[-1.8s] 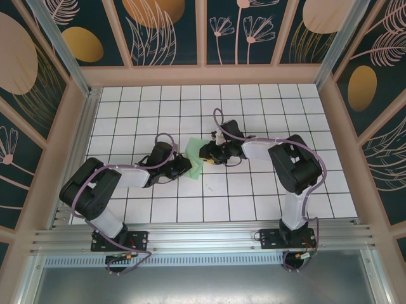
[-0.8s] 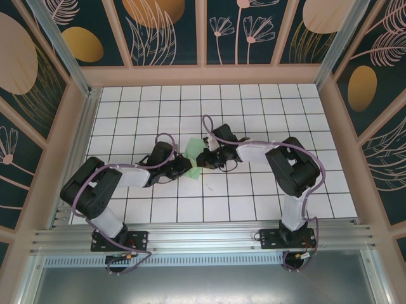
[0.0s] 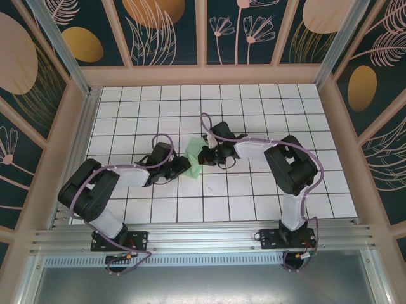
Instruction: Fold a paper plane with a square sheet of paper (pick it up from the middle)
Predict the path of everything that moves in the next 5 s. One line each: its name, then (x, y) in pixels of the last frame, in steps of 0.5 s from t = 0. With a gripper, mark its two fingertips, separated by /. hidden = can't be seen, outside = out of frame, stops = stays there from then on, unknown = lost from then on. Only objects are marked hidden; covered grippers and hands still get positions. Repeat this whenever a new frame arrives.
robot's left gripper: (184, 169)/(189, 165) (184, 169)/(189, 166) (184, 169)/(189, 166) (184, 169)/(189, 166) (192, 159)/(195, 157) (194, 162)/(196, 161) (194, 163)/(195, 162) (194, 164)/(196, 163) (195, 164)/(196, 163) (194, 163)/(195, 162) (190, 163)/(195, 158)

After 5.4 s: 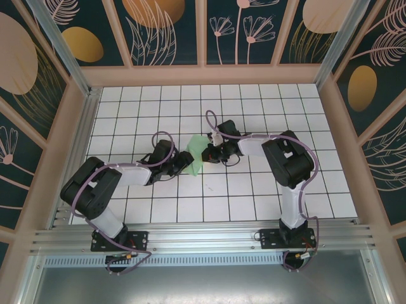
robot's left gripper: (186, 165)/(192, 159) (186, 167)/(191, 163) (186, 167)/(191, 163) (187, 165)/(191, 163) (189, 164)/(189, 164) (187, 167)/(187, 167) stops

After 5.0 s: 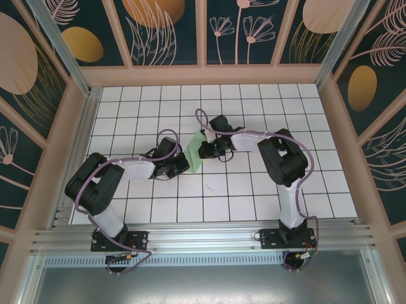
robot's left gripper: (187, 167)/(187, 167) (187, 167)/(187, 167) (187, 167)/(187, 167) (187, 167)/(187, 167) (188, 164)/(190, 163) (196, 162)/(197, 161) (196, 166)/(197, 166) stops
robot's right gripper: (200, 156)/(201, 156) (200, 157)/(201, 157) (200, 158)/(201, 158) (202, 158)/(202, 158) (202, 158)/(203, 158) (202, 157)/(203, 157) (202, 157)/(203, 157) (202, 157)/(202, 157) (201, 157)/(203, 157) (203, 148)/(206, 148) (200, 160)/(202, 160)

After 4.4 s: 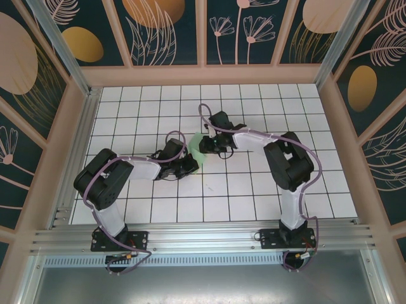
robot's left gripper: (197, 168)/(197, 168) (197, 168)/(197, 168) (197, 168)/(197, 167) (196, 173)/(197, 172) (192, 158)/(193, 157) (192, 158)/(192, 158) (191, 159)/(191, 159) (191, 159)/(191, 158) (190, 159)/(190, 158) (184, 152)/(185, 151) (191, 150)/(192, 149)
robot's right gripper: (201, 150)/(205, 150) (200, 158)/(201, 158) (200, 159)/(201, 159) (201, 159)/(201, 160) (201, 160)/(201, 160) (201, 160)/(201, 160) (201, 155)/(203, 156) (195, 166)/(196, 166) (197, 169)/(197, 169) stops

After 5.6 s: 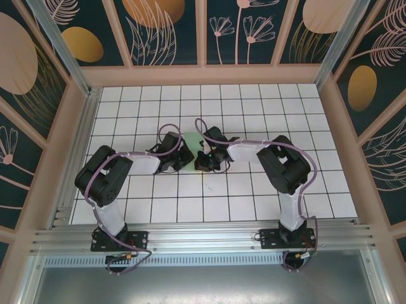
robot's left gripper: (191, 158)/(192, 157) (188, 156)/(189, 156) (184, 151)/(184, 150) (172, 137)/(174, 136) (190, 152)/(191, 151) (186, 152)/(187, 151) (182, 149)/(183, 148) (175, 138)/(177, 137) (186, 143)/(188, 142) (188, 151)/(188, 151) (187, 151)/(187, 151)
robot's right gripper: (197, 170)/(197, 170) (197, 170)/(197, 170) (196, 169)/(196, 169) (195, 169)/(196, 169) (195, 169)/(196, 169) (196, 169)/(196, 169) (195, 169)/(196, 169) (195, 169)/(195, 169) (196, 157)/(198, 158) (194, 158)/(194, 158) (195, 166)/(196, 166)

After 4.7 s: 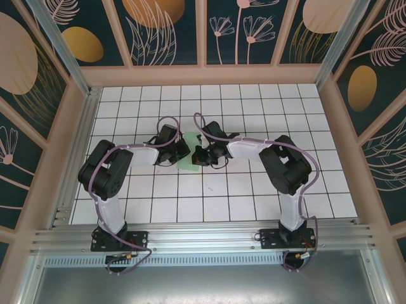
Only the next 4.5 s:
light green folded paper: (190, 151) (190, 151) (191, 151) (191, 151) (191, 151) (192, 150) (194, 149) (186, 145) (166, 138) (159, 143)
robot's left gripper: (187, 152)/(188, 151) (187, 152)/(187, 151) (184, 147)/(191, 143) (174, 157)/(183, 149) (179, 156)/(187, 148) (186, 158)/(193, 151) (191, 152)/(195, 149) (193, 149)/(193, 149) (171, 125)/(171, 125) (164, 137)/(165, 138)
robot's right gripper: (193, 163)/(194, 163) (196, 167)/(196, 167) (207, 146)/(213, 148) (196, 149)/(204, 150) (195, 152)/(196, 152) (201, 152)/(201, 152) (203, 152)/(203, 152) (202, 150)/(205, 152) (219, 123)/(233, 128) (234, 127)/(251, 136)

